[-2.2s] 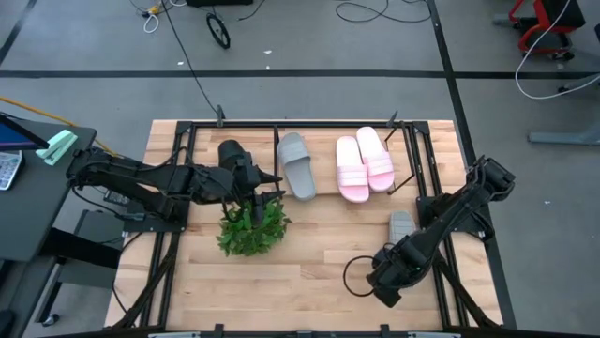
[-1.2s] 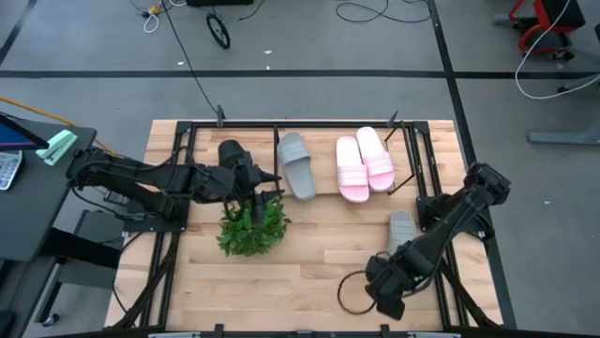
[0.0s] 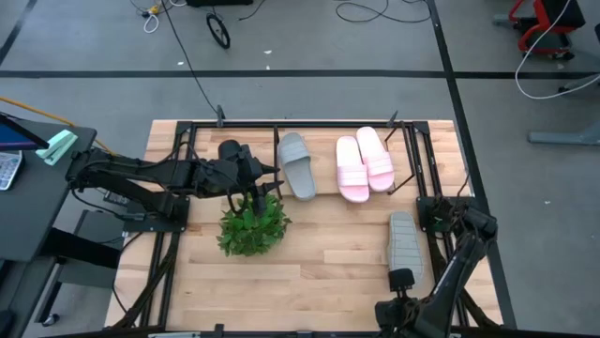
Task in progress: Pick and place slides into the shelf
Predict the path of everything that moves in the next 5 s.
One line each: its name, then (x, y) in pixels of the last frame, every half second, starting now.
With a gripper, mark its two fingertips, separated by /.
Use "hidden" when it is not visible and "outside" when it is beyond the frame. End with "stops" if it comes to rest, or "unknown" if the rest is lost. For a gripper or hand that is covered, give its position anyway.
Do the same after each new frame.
gray slide sandal: (404, 250) (404, 250) (405, 248) (405, 248) (405, 248) (407, 245) (409, 240) stops
robot's left gripper: (279, 170)/(283, 181) (279, 170)/(283, 181) (279, 170)/(283, 181) (283, 186)/(284, 198) (280, 203)/(277, 215) (280, 203)/(277, 215) (280, 203)/(277, 215) (280, 203)/(277, 215) (280, 203)/(277, 215) (280, 209)/(276, 221) (279, 210)/(277, 223)
robot's right gripper: (401, 311)/(396, 287) (402, 300)/(400, 279) (398, 296)/(399, 278) (398, 295)/(399, 278) (397, 294)/(397, 277) (397, 294)/(398, 277) (407, 274)/(409, 267) (415, 272)/(415, 272) (405, 305)/(406, 303) outside (417, 303)/(417, 301)

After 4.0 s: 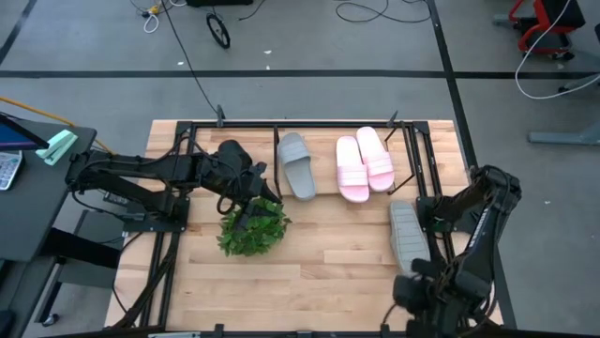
robot's left gripper: (280, 203)/(277, 215) (280, 209)/(276, 221) (279, 210)/(277, 223) (279, 211)/(277, 223) (276, 221)/(273, 234) (270, 229)/(267, 242) (270, 233)/(267, 245) (273, 229)/(271, 242) stops
robot's right gripper: (405, 305)/(406, 303) outside (417, 303)/(417, 301) (410, 315)/(411, 313) (410, 318)/(416, 300) outside (406, 323)/(407, 322) (406, 329)/(406, 328) (405, 313)/(407, 301) (406, 301)/(410, 280) (408, 285)/(411, 268)

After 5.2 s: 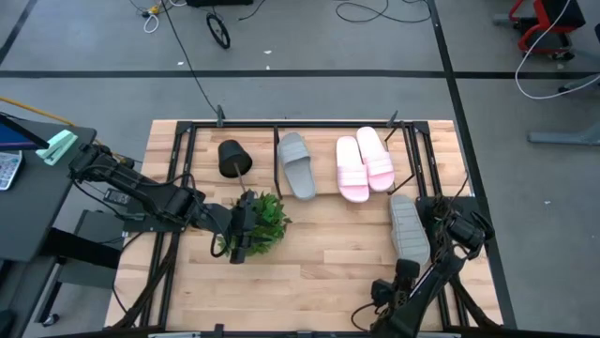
gray slide sandal: (410, 232) (410, 232) (410, 232) (410, 232) (410, 232) (410, 230) (409, 230) (406, 238) (387, 268) (356, 278) (348, 274)
robot's left gripper: (273, 227)/(272, 240) (273, 227)/(272, 240) (273, 227)/(271, 239) (272, 227)/(271, 240) (270, 229)/(269, 242) (271, 229)/(270, 242) (271, 229)/(270, 242) (271, 227)/(271, 240) (271, 227)/(271, 240) (272, 228)/(271, 241) (275, 240)/(272, 253)
robot's right gripper: (405, 284)/(406, 277) (403, 292)/(404, 291) (405, 291)/(409, 283) (404, 287)/(412, 265) (406, 277)/(411, 258) (407, 269)/(412, 251) (398, 269)/(404, 255) (401, 268)/(402, 267) (382, 305)/(383, 304) (376, 298)/(377, 297) (375, 289)/(376, 288)

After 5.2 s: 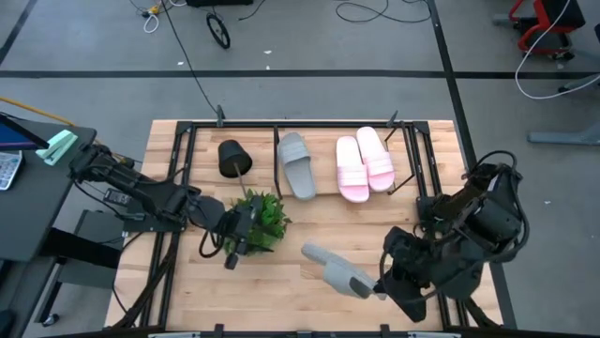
gray slide sandal: (344, 272) (330, 264) (323, 260) (324, 263) (321, 262) (321, 259) (323, 259) (328, 227) (334, 164) (334, 142) (327, 136)
robot's left gripper: (278, 238)/(273, 252) (281, 231)/(273, 250) (294, 239)/(286, 258) (296, 228)/(291, 246) (296, 231)/(293, 243) (296, 234)/(294, 239) (294, 242)/(293, 246) (295, 241)/(294, 244) (311, 188)/(311, 189) (323, 183)/(324, 183) (319, 168)/(320, 168)
robot's right gripper: (376, 291)/(376, 290) (360, 280)/(360, 279) (348, 269)/(348, 269) (350, 280)/(350, 280) (349, 281)/(349, 281) (343, 277)/(343, 267) (338, 261)/(338, 247) (364, 193)/(367, 181) (381, 163)/(382, 149) (370, 137)/(370, 125) (336, 138)/(335, 125)

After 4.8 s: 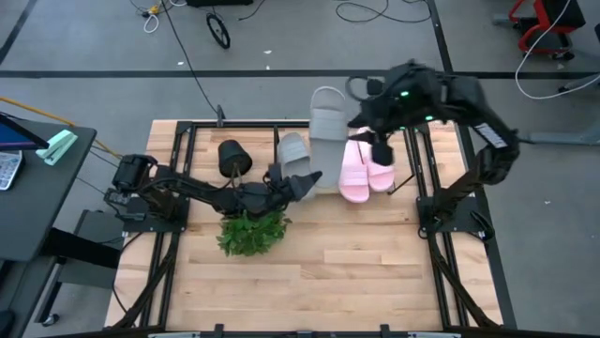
gray slide sandal: (328, 137) (326, 134) (325, 130) (329, 133) (334, 126) (329, 131) (325, 144) (323, 152) stops
robot's left gripper: (320, 174)/(321, 173) (321, 164)/(321, 164) (322, 164)/(322, 164) (326, 172)/(328, 172) (329, 186)/(330, 190) (322, 183)/(321, 190) (298, 182)/(296, 191) (293, 187)/(290, 196) (293, 191)/(296, 198) (274, 182)/(278, 187) (272, 183)/(275, 187)
robot's right gripper: (348, 140)/(347, 128) (326, 133)/(325, 120) (325, 118)/(325, 113) (328, 117)/(328, 116) (333, 111)/(333, 111) (324, 123)/(324, 122) (320, 136)/(320, 136) stops

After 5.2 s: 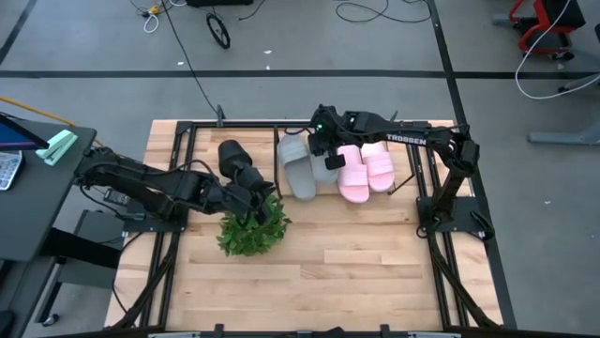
gray slide sandal: (322, 151) (322, 158) (320, 160) (320, 160) (320, 163) stops
robot's left gripper: (273, 185)/(276, 188) (273, 185)/(276, 188) (273, 185)/(276, 188) (273, 184)/(276, 188) (273, 184)/(276, 189) (273, 184)/(276, 189) (275, 182)/(278, 186) (288, 192)/(288, 195) (288, 196)/(288, 197) (266, 190)/(266, 191) (230, 175)/(230, 176)
robot's right gripper: (318, 140)/(318, 139) (320, 147)/(320, 147) (313, 150)/(312, 149) (314, 148)/(314, 147) (318, 156)/(318, 152) (320, 163)/(319, 152) (334, 165)/(334, 159) (356, 182)/(356, 182) (379, 190)/(379, 190) (397, 187)/(397, 187) (377, 194)/(377, 194)

